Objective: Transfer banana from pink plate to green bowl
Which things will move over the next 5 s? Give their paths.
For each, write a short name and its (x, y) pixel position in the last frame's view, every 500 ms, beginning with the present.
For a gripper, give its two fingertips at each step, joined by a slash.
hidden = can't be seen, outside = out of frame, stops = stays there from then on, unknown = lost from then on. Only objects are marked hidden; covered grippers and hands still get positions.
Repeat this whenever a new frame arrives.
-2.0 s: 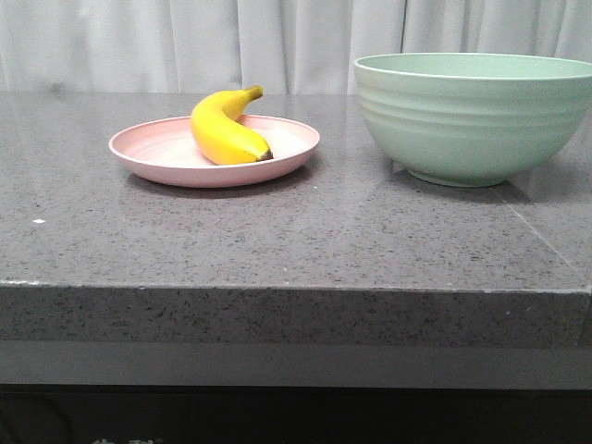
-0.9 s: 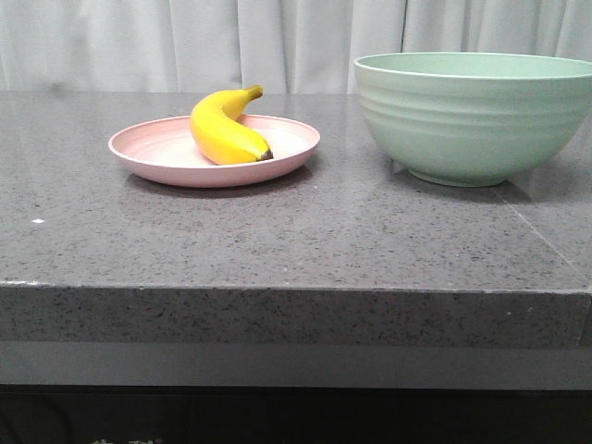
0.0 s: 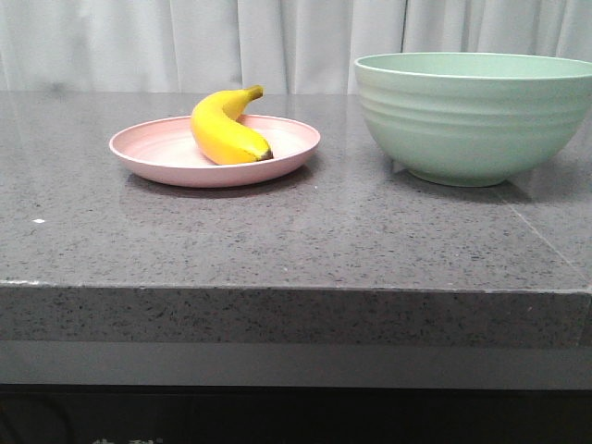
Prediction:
yellow banana: (225, 127) (225, 127) (225, 127) (225, 127) (225, 127) (225, 127) (225, 127) (225, 127) (227, 125) (242, 88) (194, 24)
robot's left gripper: outside outside outside outside (130, 28)/(196, 26) (177, 90)/(239, 89) (170, 115)/(229, 111) (182, 135)/(238, 129) (195, 149)/(238, 145) (192, 105)/(226, 103) (132, 20)/(168, 9)

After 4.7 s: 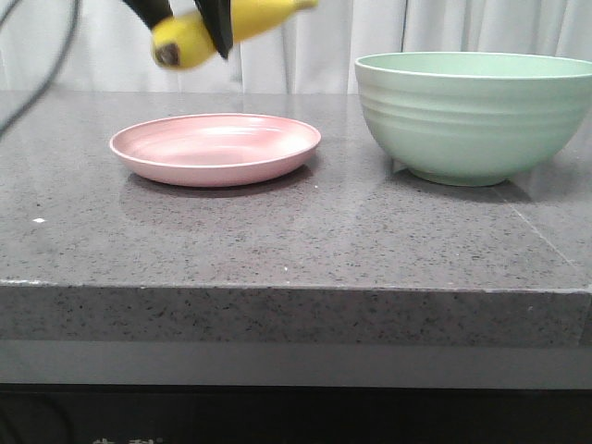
yellow banana: (222, 26) (166, 22) (110, 19) (150, 25) (155, 27) (155, 28) (155, 28) (155, 28) (155, 25) (155, 23) (175, 27)
robot's left gripper: (167, 41)/(202, 39) (90, 20)/(124, 5) (139, 3)/outside (175, 19)/outside (175, 18)/outside (176, 19)/outside (176, 19)/outside (176, 19)/outside (176, 18)/outside (178, 14)/outside (167, 31)/outside

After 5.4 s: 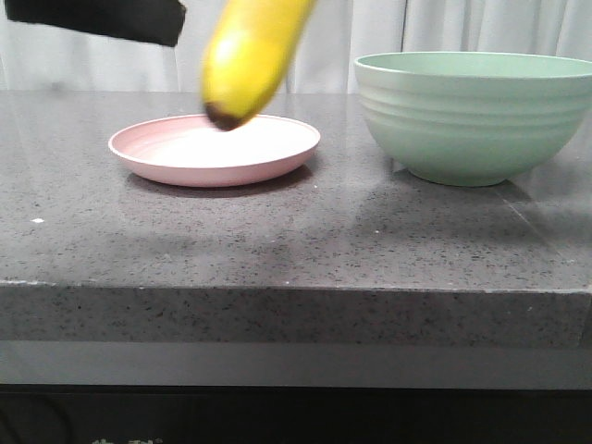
yellow banana: (263, 35) (400, 7) (449, 45) (465, 70) (468, 73) stops
robot's left gripper: (164, 23)/outside outside outside outside outside outside outside outside outside outside outside
robot's right gripper: outside outside outside (456, 3)/(497, 17) outside outside outside outside outside outside outside

